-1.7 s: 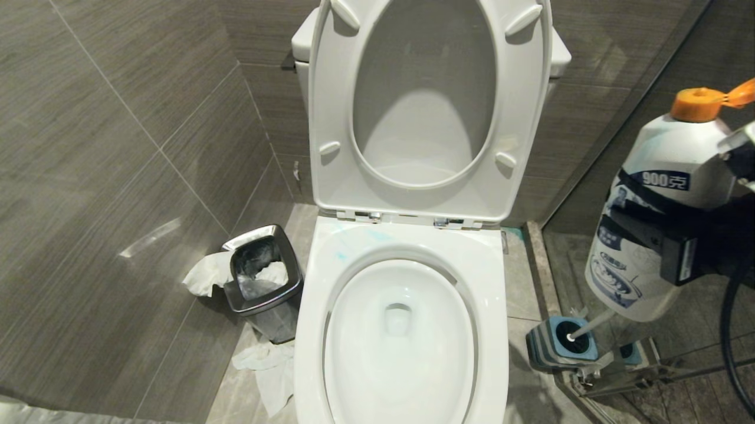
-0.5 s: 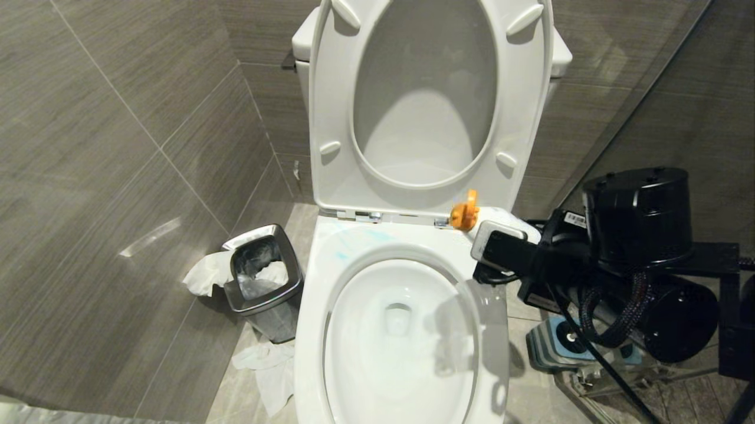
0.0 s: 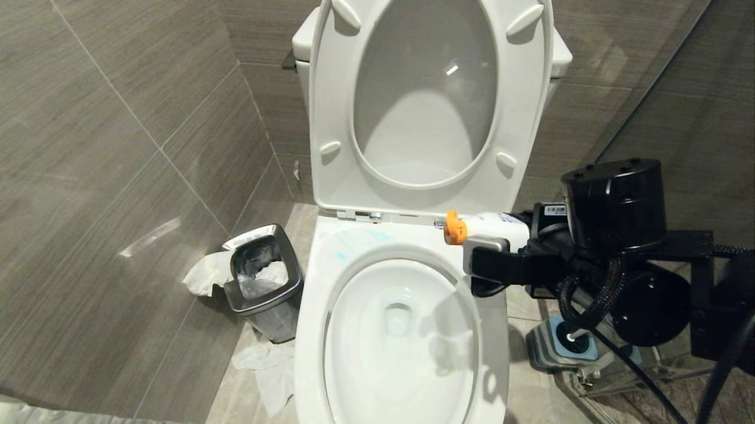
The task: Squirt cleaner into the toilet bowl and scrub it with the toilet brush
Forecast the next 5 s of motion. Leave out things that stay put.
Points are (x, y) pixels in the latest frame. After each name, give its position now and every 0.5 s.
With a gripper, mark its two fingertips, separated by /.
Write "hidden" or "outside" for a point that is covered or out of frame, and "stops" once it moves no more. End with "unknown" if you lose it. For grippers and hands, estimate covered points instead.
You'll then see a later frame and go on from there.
white cleaner bottle with orange cap: (538, 244) (535, 212) (536, 190) (532, 187) (515, 204) (498, 228) (521, 214) (544, 201) (573, 195) (607, 198) (641, 200)
robot's right gripper: (524, 246)/(529, 212) (517, 216)/(509, 183) (521, 202)/(506, 173) (516, 199)/(501, 169) (502, 208)/(496, 175) (464, 236)/(475, 204) (460, 235)/(481, 206) (494, 197)/(526, 179) (563, 192)/(598, 186) (614, 181)/(650, 181) (628, 189)/(661, 190)

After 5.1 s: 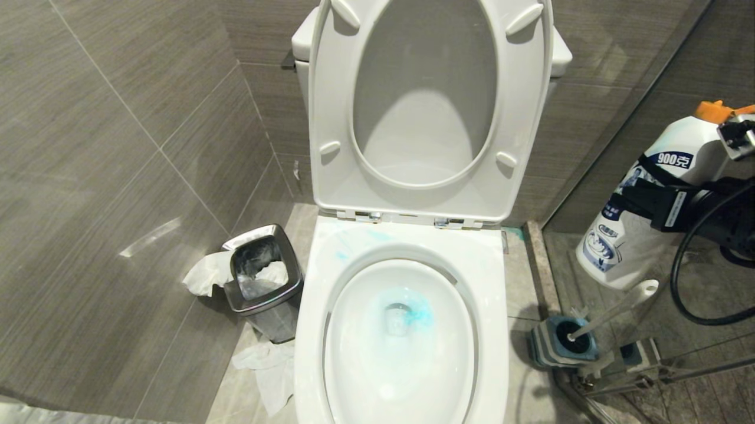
white cleaner bottle with orange cap: (650, 200) (622, 205) (598, 211) (577, 217) (560, 213) (552, 215) (547, 212) (543, 210) stops
toilet brush with white handle and dark bristles: (602, 319) (602, 319) (605, 317) (610, 313) (621, 307) (635, 298) (650, 293) (661, 292) (675, 290) stops
robot's right gripper: (627, 188)/(659, 189) (603, 194)/(633, 194) (569, 204)/(595, 203) (554, 210)/(577, 209) (549, 205)/(571, 203) (538, 201)/(560, 198) (531, 187)/(553, 184) (522, 183)/(543, 180) (520, 183)/(541, 179) (522, 174)/(543, 170) (520, 175)/(540, 171)

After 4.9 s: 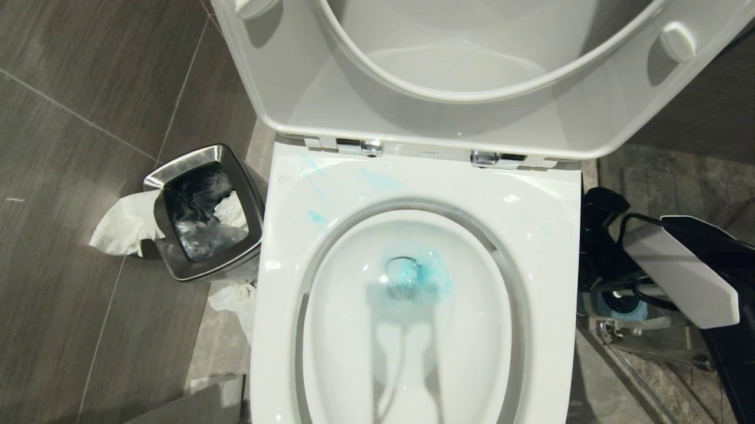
robot's right gripper: (520, 175)/(541, 171) (517, 176)/(541, 172) (512, 177)/(546, 172) (511, 190)/(549, 183) (519, 199)/(562, 192) (554, 196)/(606, 188) (599, 158)/(663, 150) (629, 116)/(701, 107) (661, 103)/(692, 99) (704, 85)/(705, 85) (752, 75)/(753, 75)

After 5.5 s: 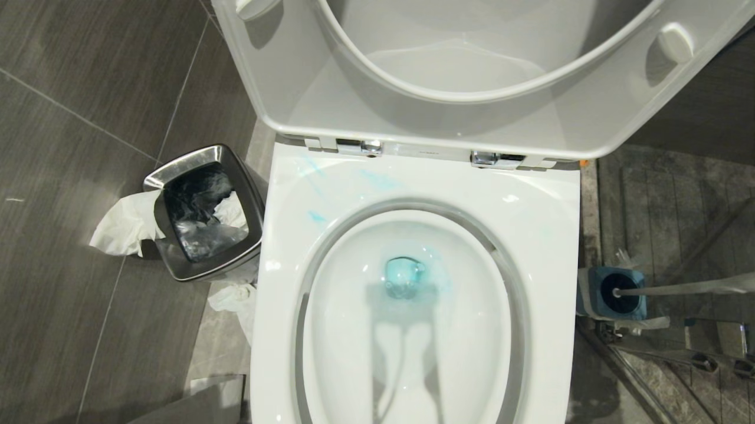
robot's right gripper: outside outside outside outside outside outside outside (730, 369)/(732, 369) (717, 354)/(718, 354) (703, 349)/(731, 351) (682, 328)/(739, 333)

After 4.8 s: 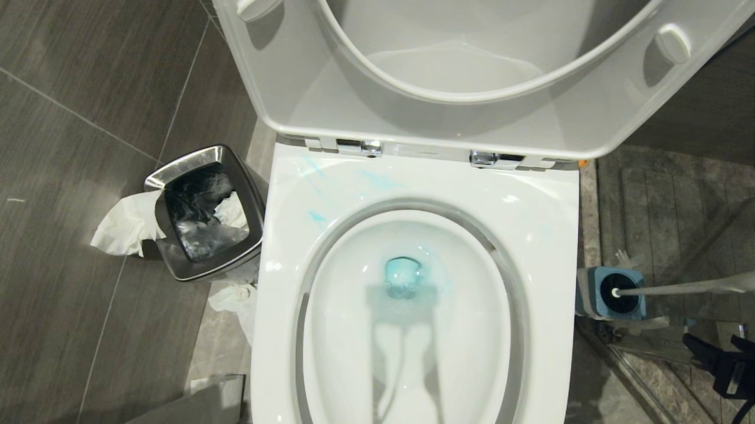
toilet brush with white handle and dark bristles: (675, 290) (675, 290) (675, 290) (675, 289) (674, 284) (674, 281) (674, 280) (674, 280) (674, 278) (676, 274) (679, 270)
robot's right gripper: (689, 341)/(738, 345) (671, 316)/(732, 321) (659, 306)/(724, 309) (654, 286)/(719, 289) (650, 272)/(715, 274) (647, 264)/(712, 265) (648, 262)/(715, 262) (650, 257)/(718, 257) (663, 256)/(708, 256) (682, 253)/(690, 254) (684, 259)/(693, 259)

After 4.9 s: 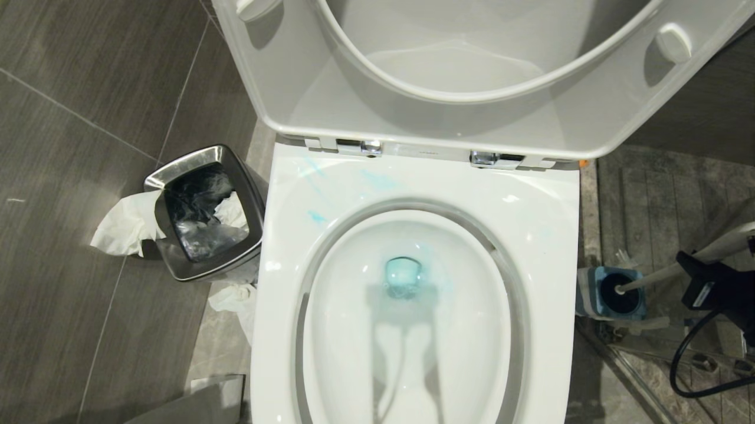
toilet brush with white handle and dark bristles: (678, 270) (688, 273) (700, 280) (715, 278) (724, 254) (731, 219) (738, 184) (744, 204) (747, 221) (733, 216) (718, 212)
robot's right gripper: (683, 258)/(692, 258) (696, 267)/(706, 267) (718, 272)/(729, 272) (748, 264)/outside outside outside outside outside stops

